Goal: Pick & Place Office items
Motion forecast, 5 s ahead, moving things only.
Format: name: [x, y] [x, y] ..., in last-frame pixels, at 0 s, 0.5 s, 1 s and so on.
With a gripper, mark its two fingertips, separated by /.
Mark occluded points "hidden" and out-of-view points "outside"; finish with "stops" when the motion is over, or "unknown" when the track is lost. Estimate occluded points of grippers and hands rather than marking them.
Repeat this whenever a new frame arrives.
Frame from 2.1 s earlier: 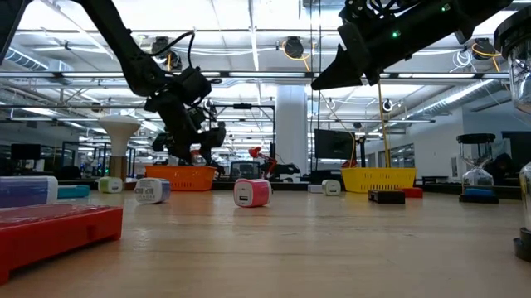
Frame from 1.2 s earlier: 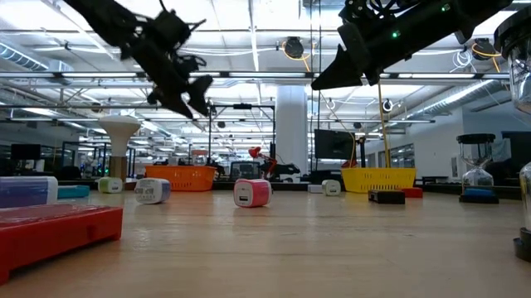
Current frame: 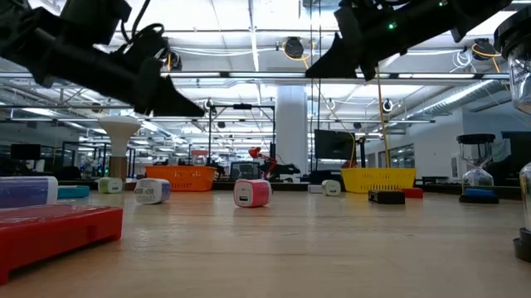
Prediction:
small red box: [411, 193] [411, 193] [411, 193] [411, 193] [411, 193] [411, 193] [411, 193] [417, 190] [402, 182] [381, 174] [364, 166]
robot's right gripper: [307, 75]/[307, 75] [345, 71]/[345, 71] [372, 104]/[374, 105] [391, 127]/[403, 128] [393, 166]/[415, 165] [391, 185]/[415, 183] [398, 189]/[420, 186] [410, 196]/[424, 194] [384, 155]/[398, 156] [363, 148]/[375, 149] [359, 175]/[371, 174]

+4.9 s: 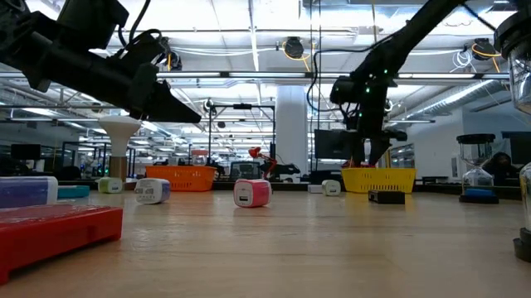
robot's left gripper: [201, 118]/[201, 118] [201, 118]/[201, 118] [201, 118]/[201, 118] [201, 118]/[201, 118] [201, 118]/[201, 118] [201, 118]/[201, 118] [201, 118]/[201, 118] [201, 118]/[201, 118] [220, 100]/[221, 98] [214, 117]/[214, 116] [230, 134]/[231, 133]
robot's right gripper: [358, 169]/[370, 169] [359, 181]/[371, 180] [358, 181]/[372, 180] [352, 164]/[363, 164] [329, 122]/[330, 122] [334, 113]/[334, 114] [340, 94]/[341, 95] [343, 93]/[343, 94] [349, 100]/[349, 101] [348, 81]/[348, 83] [348, 59]/[348, 60]

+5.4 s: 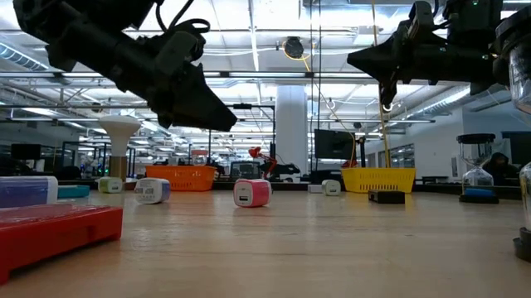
pink USB charger: [252, 193] [252, 193] [250, 193] [269, 193] [294, 194] [319, 194] [324, 195] stops
robot's left gripper: [231, 128]/[236, 122] [247, 158]/[261, 159] [250, 179]/[270, 180] [253, 194]/[266, 205] [322, 153]/[331, 153] [335, 194]/[343, 197] [309, 178]/[320, 189] [236, 118]/[235, 116] [185, 120]/[184, 120] stops
robot's right gripper: [348, 56]/[348, 58] [348, 55]/[348, 56] [348, 56]/[348, 57] [348, 56]/[348, 58] [348, 56]/[348, 58] [348, 57]/[348, 59] [348, 59]/[348, 61] [353, 49]/[352, 51] [331, 56]/[331, 57] [318, 60]/[318, 61] [306, 75]/[306, 75]

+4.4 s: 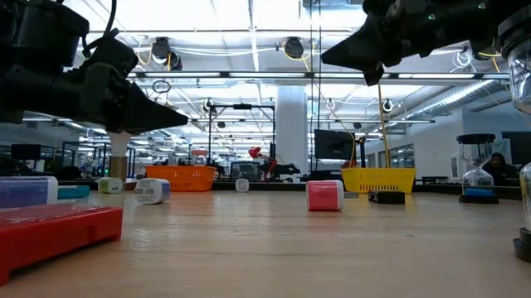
pink USB charger: [325, 195] [325, 195] [325, 195] [325, 195] [325, 195] [326, 195] [326, 193] [354, 194] [423, 197] [479, 199] [480, 199]
robot's right gripper: [322, 57]/[322, 57] [308, 73]/[308, 73] [304, 94]/[304, 94] [319, 118]/[319, 119] [322, 128]/[323, 132] [324, 161]/[324, 165] [331, 202]/[326, 200] [349, 172]/[350, 175] [467, 192]/[466, 192] [509, 209]/[502, 206] [481, 199]/[474, 199]

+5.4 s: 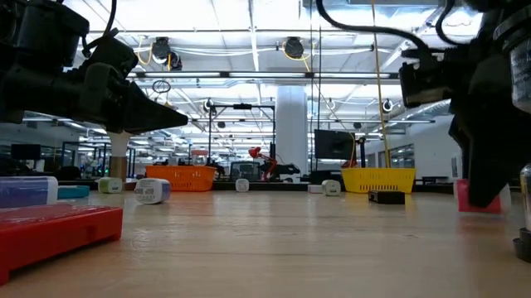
robot's right gripper: [482, 205]/[477, 204] outside outside outside outside outside outside outside outside outside outside

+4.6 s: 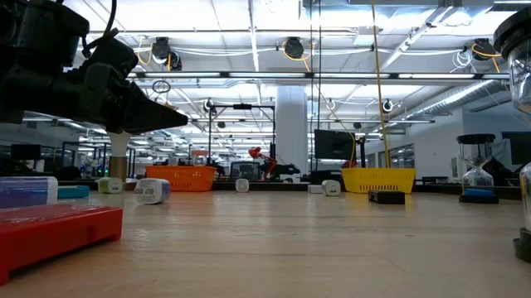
robot's left gripper: [187, 119]/[186, 118] [187, 119]/[186, 118] [187, 119]/[186, 118] [187, 119]/[186, 118] [188, 117]/[187, 116] [196, 126]/[196, 125] [202, 131]/[200, 131] [154, 120]/[148, 118] [137, 109]/[116, 104] [204, 115]/[202, 114] [211, 137]/[212, 137]
robot's right gripper: outside outside outside outside [477, 50]/[477, 50] [314, 18]/[314, 18] [292, 53]/[292, 53] [292, 52]/[292, 52] [293, 57]/[293, 57] [291, 74]/[291, 74] [301, 95]/[301, 95]

